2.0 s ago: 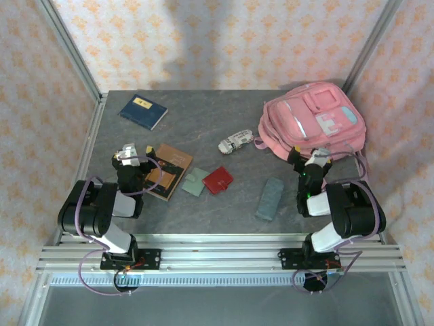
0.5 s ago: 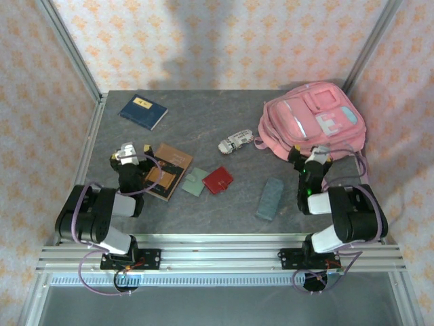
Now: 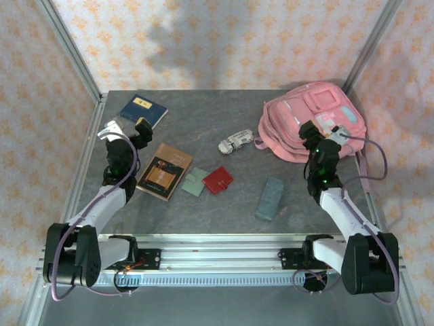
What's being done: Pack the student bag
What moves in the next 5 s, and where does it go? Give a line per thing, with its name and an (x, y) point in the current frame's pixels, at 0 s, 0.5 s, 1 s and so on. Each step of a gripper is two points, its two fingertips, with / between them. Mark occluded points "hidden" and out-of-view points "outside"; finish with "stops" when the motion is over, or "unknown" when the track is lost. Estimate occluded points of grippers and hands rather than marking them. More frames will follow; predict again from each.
pink backpack: (313, 122) (313, 122) (306, 122) (273, 122) (253, 122) (253, 122) (255, 122) (264, 122) (279, 122) stops
newspaper-print case: (236, 141) (236, 141) (232, 142) (214, 147) (203, 153) stops
robot's left gripper: (120, 130)/(141, 120) (170, 162)/(180, 157) (176, 173)/(186, 168) (174, 175)/(185, 168) (179, 166)/(190, 159) (214, 159)/(223, 156) (238, 159)/(245, 158) (247, 152)/(251, 151) (234, 143)/(249, 144) (243, 149)/(251, 150) (256, 151)/(264, 151)
robot's right gripper: (311, 122)/(325, 135) (293, 141)/(302, 149) (271, 124)/(280, 131) (227, 126)/(235, 131) (209, 127)/(220, 132) (295, 132)/(303, 142) (293, 145)/(294, 147) (301, 142)/(301, 142) (303, 147)/(303, 147) (304, 144)/(304, 144) (303, 142)/(303, 142)

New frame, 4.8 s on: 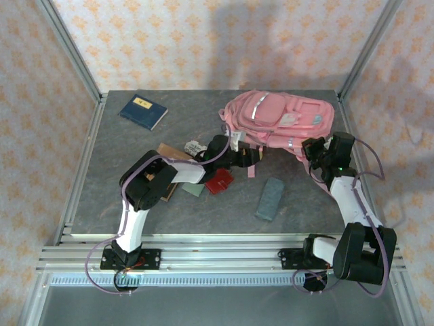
pink backpack: (279, 121) (279, 120) (279, 119) (279, 119) (279, 120) (279, 120) (278, 120) (274, 120) (270, 120) stops
robot's left gripper: (253, 153)/(261, 153) (261, 146)/(269, 147) (263, 147)/(268, 147) (258, 147)/(264, 148) (261, 146)/(267, 147) (263, 144)/(267, 144) (264, 146)/(264, 146) (244, 146)/(244, 146) (255, 147)/(255, 147) (258, 149)/(258, 149) (265, 157)/(265, 157)
robot's right gripper: (303, 143)/(303, 143) (303, 141)/(303, 141) (303, 138)/(303, 138) (303, 138)/(303, 138) (302, 140)/(302, 140) (302, 139)/(302, 139) (302, 140)/(302, 140) (302, 145)/(302, 145) (309, 126)/(314, 140) (279, 146)/(284, 160) (269, 150)/(270, 153)

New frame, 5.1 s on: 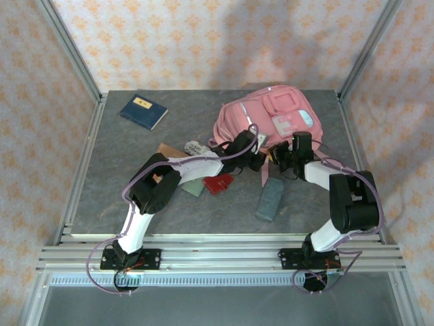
pink backpack: (269, 121) (267, 123) (265, 124) (264, 126) (264, 127) (265, 127) (266, 126) (268, 126) (258, 132) (256, 126) (256, 126)
robot's left gripper: (264, 157)/(264, 157) (235, 147)/(235, 147) (238, 153)/(238, 153) (258, 159)/(258, 159) (262, 158)/(262, 158) (265, 160)/(265, 160) (261, 164)/(261, 164) (231, 151)/(231, 151) (243, 167)/(243, 167) (260, 161)/(260, 161) (262, 161)/(262, 161)
robot's right gripper: (269, 151)/(269, 152) (280, 149)/(280, 149) (288, 145)/(288, 145) (294, 130)/(298, 141) (292, 146)/(297, 159) (273, 151)/(277, 164) (271, 159)/(271, 159) (282, 153)/(282, 153) (289, 151)/(289, 151) (298, 131)/(303, 142) (281, 153)/(287, 165)

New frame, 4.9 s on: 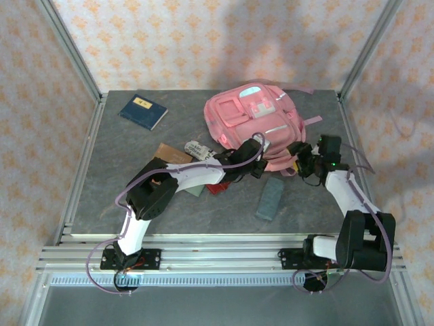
pink backpack: (256, 126) (256, 126) (258, 122) (261, 121) (269, 124) (268, 130) (264, 132) (265, 131) (267, 128) (270, 125) (273, 123)
robot's left gripper: (262, 161)/(262, 161) (260, 165)/(260, 165) (235, 152)/(235, 152) (218, 137)/(218, 137) (222, 128)/(222, 128) (219, 120)/(225, 120) (227, 142)/(234, 142) (245, 171)/(248, 172) (232, 149)/(235, 149) (222, 147)/(229, 147) (171, 154)/(193, 150)
robot's right gripper: (288, 149)/(293, 162) (273, 158)/(273, 159) (279, 148)/(279, 148) (281, 143)/(281, 144) (283, 145)/(283, 145) (267, 156)/(268, 159) (273, 138)/(279, 146) (297, 158)/(300, 162) (276, 159)/(279, 163) (279, 145)/(288, 153) (226, 160)/(237, 163)

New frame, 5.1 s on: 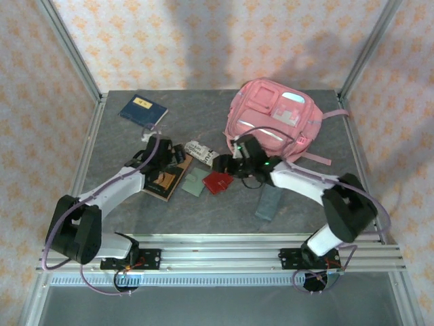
brown and black book: (165, 171) (165, 172) (170, 171) (171, 171) (173, 172) (174, 171) (171, 170) (169, 168) (170, 168) (173, 163) (188, 143)
green wallet: (195, 181) (195, 181) (197, 181) (202, 179) (208, 177) (212, 176) stops
red wallet: (218, 180) (218, 180) (220, 181) (224, 181) (228, 181) (232, 181) stops
robot's left gripper: (157, 158)/(179, 151) (133, 176)/(152, 165) (145, 182)/(159, 174) (150, 182)/(165, 174) (148, 177)/(165, 168) (156, 175)/(165, 171) (157, 175)/(162, 172) (157, 174)/(162, 172) (157, 174)/(162, 172) (158, 174)/(164, 170) (161, 160)/(173, 152)
robot's right gripper: (214, 166)/(225, 168) (176, 185)/(186, 186) (176, 184)/(186, 185) (188, 172)/(199, 174) (184, 162)/(194, 164) (186, 165)/(191, 166) (181, 159)/(185, 161) (177, 157)/(182, 159) (180, 158)/(185, 160) (178, 171)/(180, 171) (192, 152)/(194, 153)

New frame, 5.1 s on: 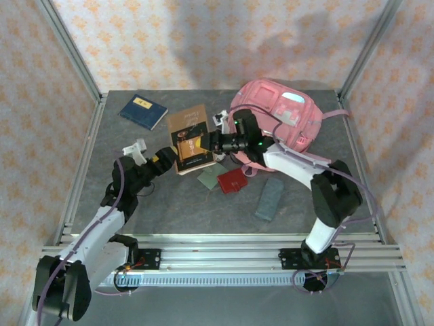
pink backpack: (273, 123) (273, 123) (273, 123) (273, 123) (273, 123) (273, 123) (267, 126) (258, 131) stops
newspaper-print case: (210, 148) hidden hidden (210, 148) (210, 148) (210, 148) (207, 148) hidden hidden hidden (197, 148)
brown and black book: (191, 139) (185, 146) (186, 147) (183, 154) (182, 160) (182, 160) (186, 162) (199, 151) (199, 140) (184, 141) (176, 156)
green wallet: (212, 176) (212, 176) (212, 176) (212, 176) (212, 176) (212, 176) (212, 176) (199, 180) stops
robot's left gripper: (163, 156)/(175, 149) (174, 153)/(178, 150) (177, 153)/(177, 153) (174, 158)/(175, 157) (176, 161)/(177, 160) (176, 162)/(177, 161) (179, 163)/(180, 162) (192, 152)/(193, 151) (203, 140)/(204, 139) (177, 147)/(178, 145) (170, 158)/(172, 157)
robot's right gripper: (196, 145)/(198, 146) (195, 152)/(196, 153) (197, 151)/(197, 152) (241, 127)/(254, 129) (252, 141)/(266, 139) (254, 142)/(260, 140) (250, 123)/(250, 123) (250, 97)/(250, 97) (245, 105)/(257, 105) (228, 135)/(241, 133) (215, 147)/(227, 144)

